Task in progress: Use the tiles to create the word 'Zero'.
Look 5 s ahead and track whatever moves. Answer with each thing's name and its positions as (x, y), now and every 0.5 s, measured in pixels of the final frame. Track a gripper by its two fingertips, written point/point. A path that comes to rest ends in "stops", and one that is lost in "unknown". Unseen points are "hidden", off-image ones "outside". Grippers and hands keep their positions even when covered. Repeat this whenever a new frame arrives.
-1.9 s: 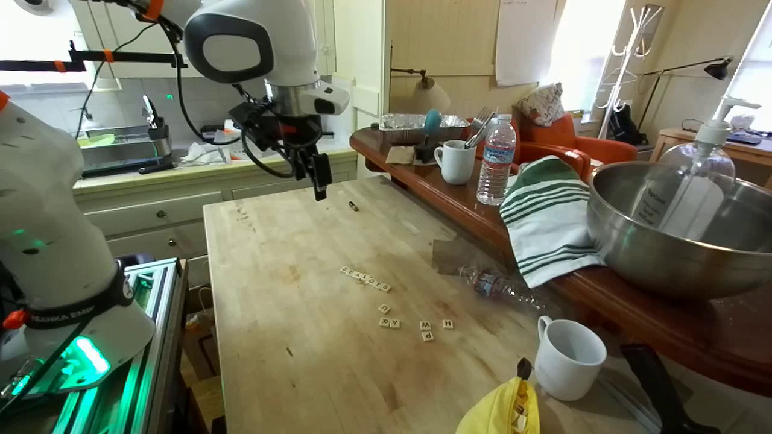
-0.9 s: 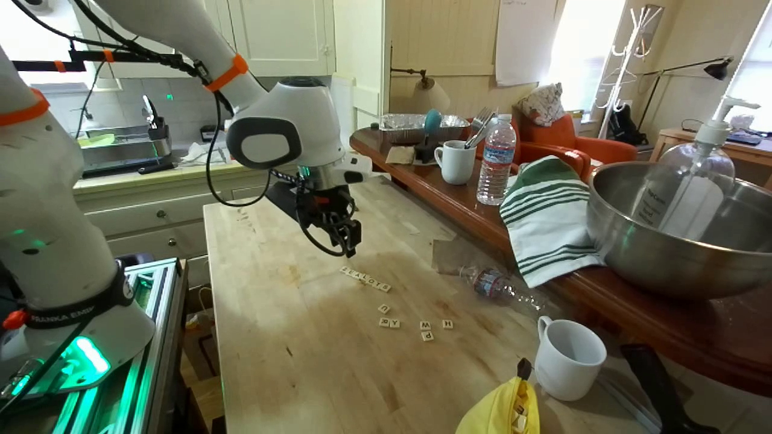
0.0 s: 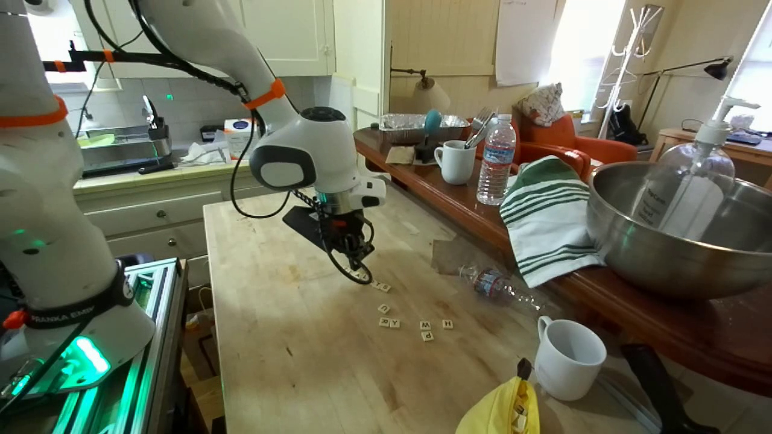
letter tile O: (370, 281) (372, 281) (373, 282) (377, 284) (386, 289) (403, 299) (419, 310) (432, 319) stops
cream letter tile: (357, 275) (359, 275) (361, 276) (365, 278) (374, 282) (391, 291) (405, 302) (416, 310) stops
cream letter tile: (364, 277) (366, 278) (367, 278) (371, 280) (380, 286) (397, 295) (412, 305) (424, 313) stops
cream letter tile: (378, 285) (378, 285) (380, 285) (384, 288) (394, 293) (410, 302) (426, 313) (439, 323) (445, 327) stops
cream letter tile: (385, 287) (386, 287) (387, 288) (391, 291) (401, 297) (417, 306) (435, 318) (449, 327) (456, 330) stops
cream letter tile: (448, 324) (448, 324) (448, 324) (448, 324) (448, 324) (448, 325) (453, 328) (459, 332) (466, 335) stops
gripper: (356, 268)/(356, 268) (361, 269)/(360, 269) (363, 272)/(363, 271) (365, 273)/(365, 273) (376, 279)/(375, 279) (393, 287)/(392, 287) (409, 298)/(409, 298) (424, 308)/(424, 308) (429, 298)/(428, 298) (418, 275)/(417, 275) (400, 272)/(400, 272)

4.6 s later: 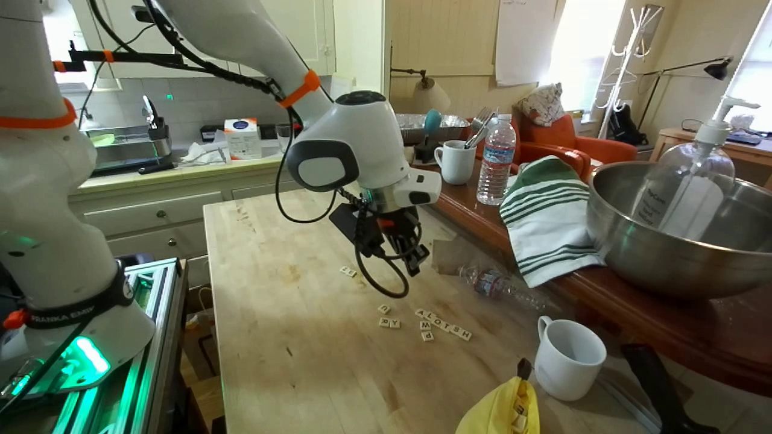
letter tile R: (384, 322) (384, 322) (384, 322) (384, 322) (384, 322) (384, 322) (384, 322) (385, 322) (381, 322) (374, 322) (367, 316)
gripper: (414, 273)/(414, 273) (397, 273)/(397, 273) (388, 281)/(388, 280) (386, 290)/(386, 290) (387, 291)/(386, 290) (385, 310)/(385, 310) (380, 322)/(380, 322) (381, 323)/(381, 322) (377, 323)/(377, 322) (369, 325)/(369, 324) (365, 316)/(365, 316)

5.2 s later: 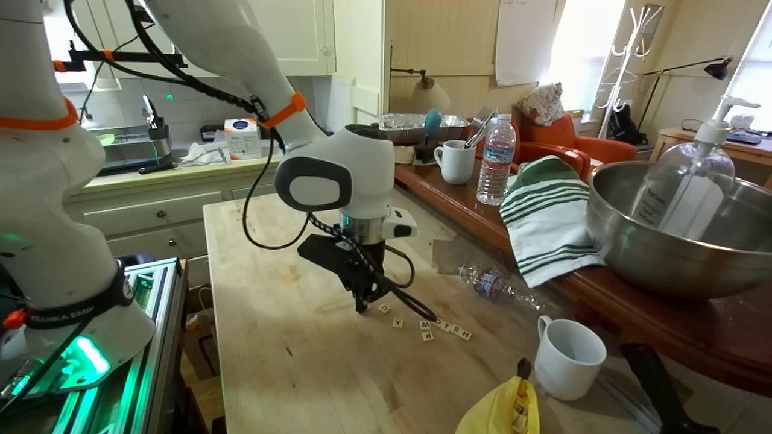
letter tile R: (364, 311) (361, 300) (360, 292) (359, 285) (358, 282) (357, 280) (355, 276) stops
gripper: (362, 310)/(362, 310) (358, 298)/(358, 298) (359, 292)/(359, 292) (358, 283)/(357, 283) (356, 279)/(356, 279) (356, 278)/(356, 278) (353, 273)/(353, 273) stops

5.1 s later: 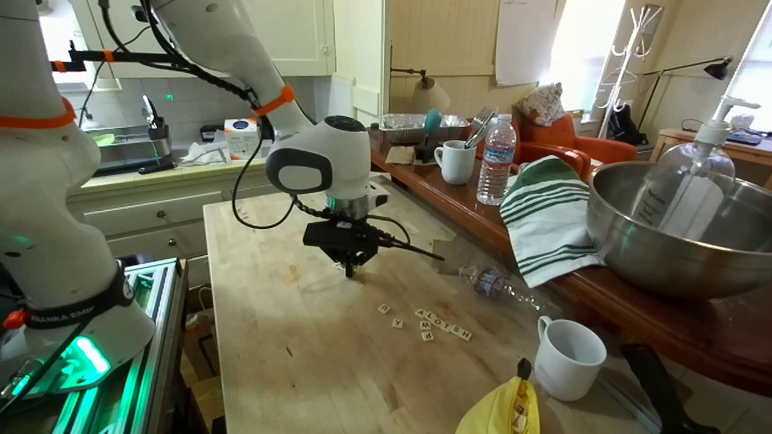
gripper: (350, 274)/(350, 274) (351, 274)/(351, 273) (351, 273)/(351, 273) (354, 267)/(354, 267) (371, 260)/(371, 260) (409, 264)/(409, 264) (439, 288)/(439, 288) (454, 305)/(454, 305) (455, 308)/(455, 308) (453, 314)/(453, 314) (447, 316)/(447, 316)

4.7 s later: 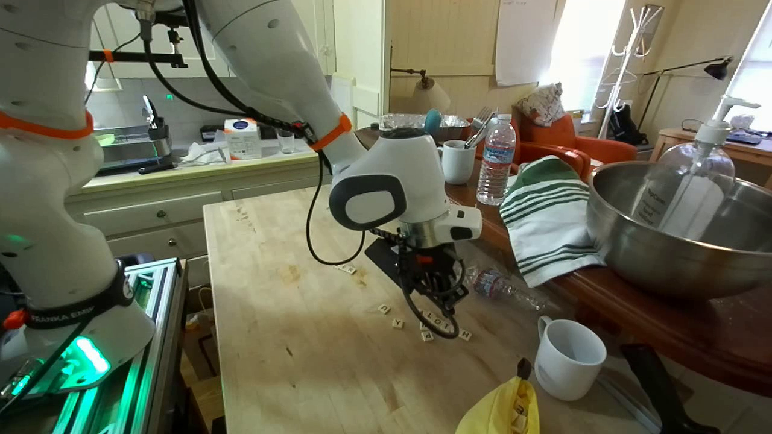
letter tile O: (437, 322) (437, 322) (437, 322) (438, 319) (436, 309) (429, 305) (419, 300) (400, 295) (384, 290) (375, 285) (371, 282)
gripper: (449, 315)/(449, 315) (446, 317)/(445, 317) (440, 321)/(440, 321) (441, 316)/(440, 316) (439, 305)/(439, 305) (435, 301)/(435, 301) (421, 298)/(421, 297) (399, 292)/(399, 292) (384, 286)/(383, 286) (376, 282)/(376, 282) (372, 280)/(372, 279)

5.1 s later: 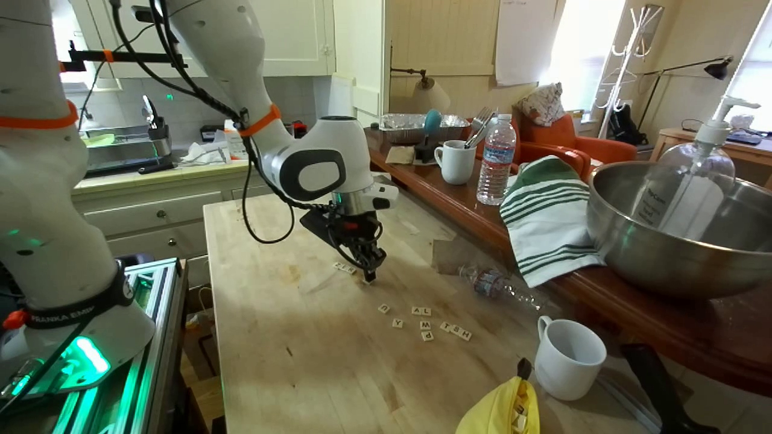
letter tile O: (370, 281) (367, 280) (365, 279) (363, 278) (362, 277) (360, 275) (359, 275) (357, 274) stops
gripper: (371, 279)/(371, 279) (368, 276)/(368, 276) (367, 275)/(366, 275) (363, 274)/(363, 274) (363, 274)/(363, 274) (362, 273)/(361, 273) (359, 272)/(359, 271) (359, 271)/(359, 271) (359, 271)/(359, 271) (358, 267)/(357, 267) (358, 265)/(357, 265)

